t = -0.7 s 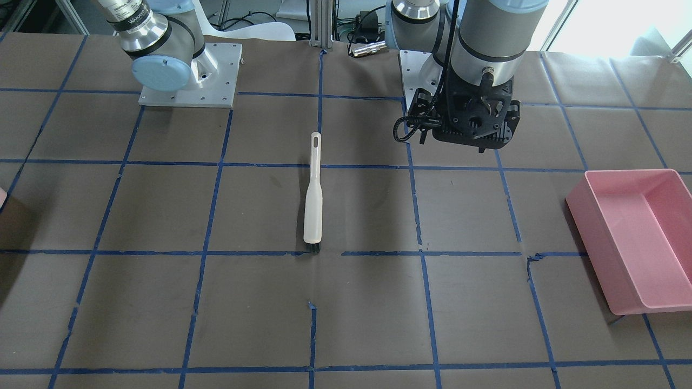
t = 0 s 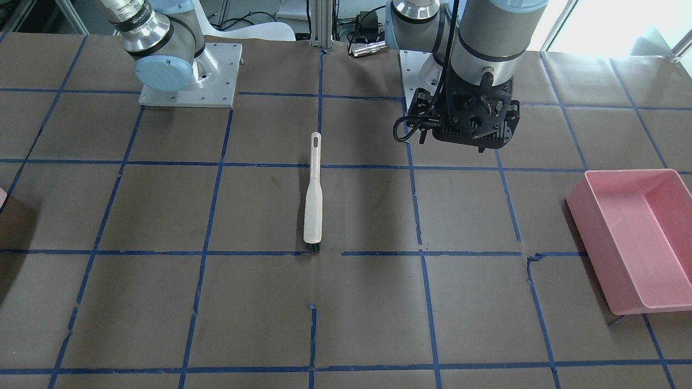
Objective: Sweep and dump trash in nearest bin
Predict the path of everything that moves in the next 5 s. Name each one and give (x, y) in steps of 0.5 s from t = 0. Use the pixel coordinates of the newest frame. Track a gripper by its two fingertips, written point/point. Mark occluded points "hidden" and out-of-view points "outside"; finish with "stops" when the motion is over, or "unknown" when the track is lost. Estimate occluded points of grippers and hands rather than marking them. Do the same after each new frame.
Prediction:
white dustpan: hidden hidden hidden hidden hidden (4, 238) (67, 288) (139, 346) (193, 347) (244, 345) (272, 338)
robot's right gripper: outside outside outside outside outside outside outside (84, 286)/(62, 296) (175, 286)/(154, 294) (223, 284)/(203, 290) (263, 272)/(244, 276)

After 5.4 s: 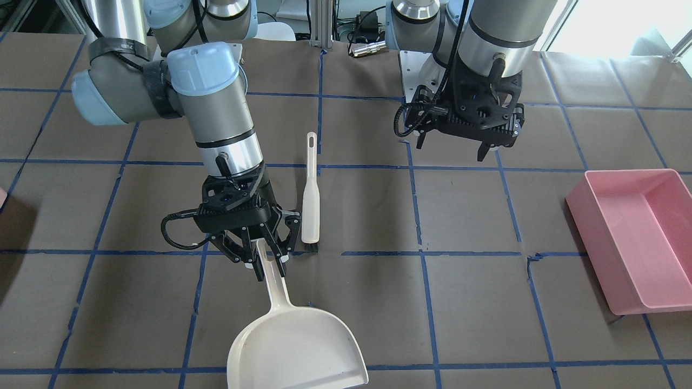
white dustpan: (295, 333) (310, 331) (312, 332) (314, 334) (316, 336) (319, 339) (321, 339) (321, 335) (320, 331) stops
robot's right gripper: (283, 273)/(264, 277) (302, 274)/(284, 277) (305, 278)/(287, 281) (305, 278)/(288, 282) (306, 282)/(289, 285) (308, 286)/(290, 290) (314, 287)/(296, 291) (321, 285)/(290, 291) (307, 291)/(268, 298) (266, 246)/(213, 248) (218, 166)/(166, 163)

